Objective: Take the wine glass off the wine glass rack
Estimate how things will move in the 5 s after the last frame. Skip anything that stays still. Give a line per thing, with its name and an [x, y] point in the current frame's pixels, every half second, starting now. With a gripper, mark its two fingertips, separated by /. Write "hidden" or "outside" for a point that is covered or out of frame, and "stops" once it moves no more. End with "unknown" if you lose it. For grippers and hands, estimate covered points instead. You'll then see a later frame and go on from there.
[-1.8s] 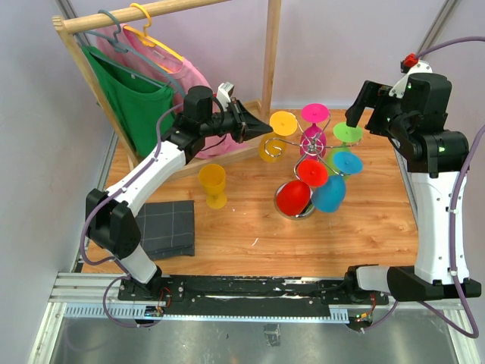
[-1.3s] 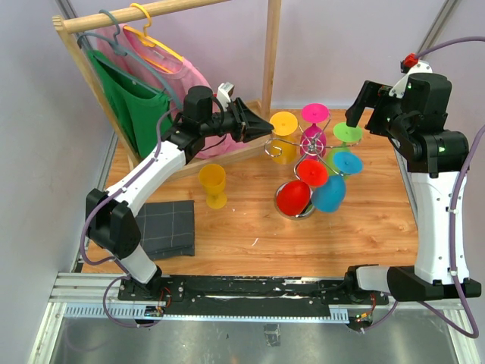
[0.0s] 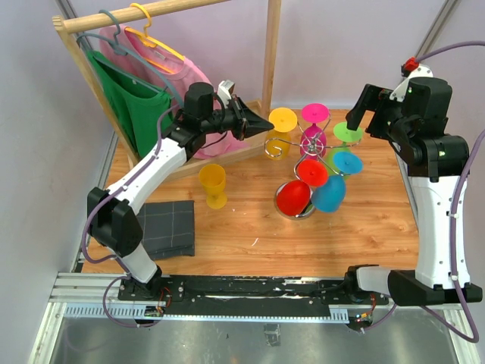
yellow plastic wine glass: [280, 137] [280, 135] [281, 132] [282, 130] [284, 131] [288, 135] [286, 139] [284, 142] [281, 138] [277, 137] [269, 131]
robot's left gripper: [272, 126]/[273, 126] [273, 123]/[273, 122] [274, 119]/[274, 118] [275, 116]/[275, 116] [278, 118]/[278, 117] [283, 122]/[283, 122] [280, 126]/[280, 126] [277, 131]/[277, 130] [274, 128]/[274, 128] [271, 129]/[271, 128] [265, 125]/[265, 125]

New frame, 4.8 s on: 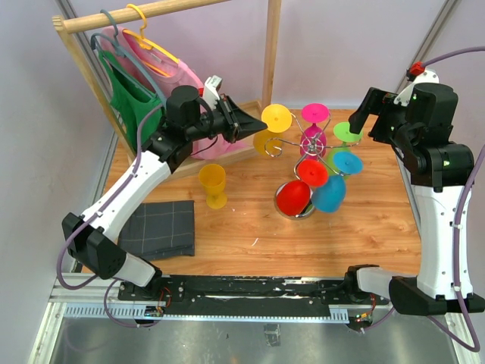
yellow plastic wine glass: [270, 133] [266, 128] [264, 123] [264, 121] [262, 125] [259, 130] [252, 133] [253, 132] [255, 131] [250, 131] [235, 136]
robot's left gripper: [266, 126]/[266, 125] [263, 126]/[263, 126] [260, 125]/[260, 125] [260, 127]/[260, 127] [256, 139]/[256, 139] [254, 142]/[254, 143] [250, 143]/[250, 143] [246, 143]/[246, 143] [245, 144]/[245, 144] [241, 147]/[241, 147] [234, 151]/[234, 152]
robot's right gripper: [353, 117]/[386, 125] [352, 118]/[385, 126] [351, 117]/[384, 125] [349, 117]/[381, 125] [348, 113]/[381, 121] [348, 113]/[380, 121] [348, 113]/[380, 121] [349, 110]/[382, 118] [348, 106]/[381, 114] [348, 102]/[381, 110] [345, 101]/[378, 108]

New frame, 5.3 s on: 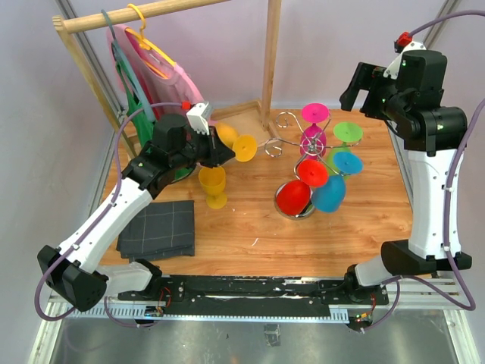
yellow plastic wine glass: [230, 140] [235, 146] [240, 154] [242, 164] [247, 170] [250, 167] [250, 156] [251, 151] [254, 157] [257, 166] [256, 166]
robot's left gripper: [234, 153]/[234, 153] [238, 158]/[238, 158] [239, 166]/[239, 166] [240, 176]/[241, 176] [242, 182]/[242, 182] [239, 186]/[239, 186] [233, 185]/[233, 185] [230, 181]/[230, 182] [229, 191]/[229, 191] [227, 192]/[227, 192] [225, 192]/[225, 195]
robot's right gripper: [343, 98]/[376, 105] [341, 98]/[375, 105] [342, 98]/[375, 105] [344, 102]/[378, 109] [344, 106]/[377, 113] [344, 107]/[377, 113] [342, 108]/[375, 114] [317, 85]/[346, 85] [291, 110]/[306, 103] [260, 153]/[269, 141] [258, 162]/[259, 161]

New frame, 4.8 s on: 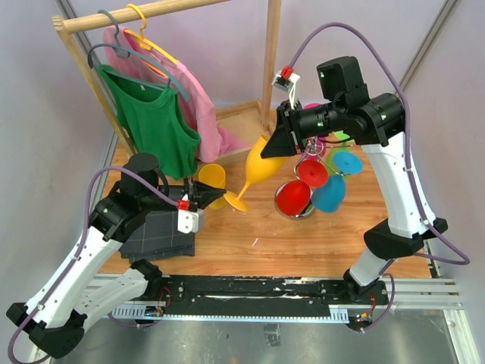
yellow plastic wine glass: [258, 168] [255, 162] [249, 147] [243, 158] [244, 159] [242, 169] [238, 175] [239, 181] [241, 187] stops
robot's left gripper: [226, 192]/[226, 193] [217, 168]/[220, 198] [201, 160]/[213, 190] [188, 134]/[211, 160] [177, 121]/[207, 143] [162, 114]/[196, 133] [159, 111]/[194, 130] [159, 111]/[194, 130] [159, 111]/[194, 130] [160, 112]/[195, 131] [170, 111]/[203, 133]
robot's right gripper: [262, 155]/[263, 153] [258, 156]/[258, 156] [248, 146]/[248, 145] [232, 166]/[233, 166] [233, 167]/[233, 166] [232, 173]/[233, 173] [227, 177]/[228, 177] [228, 182]/[228, 181] [227, 188]/[232, 183] [222, 179]/[237, 167] [236, 147]/[261, 130]

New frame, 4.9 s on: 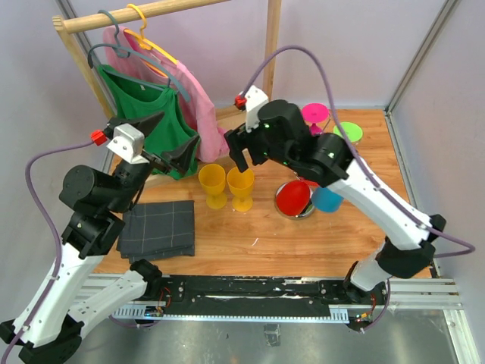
robot's left gripper: [166, 111]/[199, 132] [182, 111]/[212, 134] [195, 108]/[223, 130] [248, 68]/[268, 92] [287, 73]/[297, 90] [300, 82]/[310, 91] [304, 93]/[317, 96] [300, 94]/[315, 94] [298, 100]/[313, 96] [295, 106]/[308, 100] [297, 111]/[308, 104]
robot's right gripper: [231, 153]/[255, 136] [257, 131]/[286, 116] [327, 102]/[358, 104] [349, 109]/[384, 116] [349, 127]/[382, 135] [350, 132]/[383, 140] [354, 136]/[387, 145] [355, 138]/[388, 148] [355, 140]/[388, 149] [354, 140]/[387, 149] [352, 141]/[384, 151]

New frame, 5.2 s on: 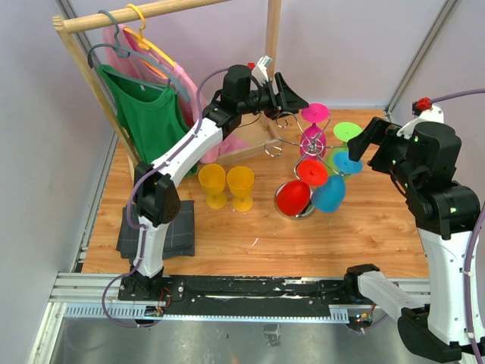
robot's left gripper: [298, 111]/[308, 105] [297, 112]/[308, 105] [289, 113]/[301, 109] [279, 98]/[296, 101] [277, 95]/[294, 104] [272, 86]/[290, 100] [272, 87]/[291, 101] [273, 88]/[292, 102] [275, 86]/[294, 101] stops
robot's right gripper: [351, 141]/[384, 151] [351, 141]/[383, 151] [349, 140]/[381, 150] [355, 136]/[386, 148] [359, 143]/[390, 156] [352, 186]/[375, 202] [338, 183]/[348, 200] [332, 179]/[337, 194] [328, 174]/[331, 186] [327, 172]/[329, 180] [325, 173]/[327, 178]

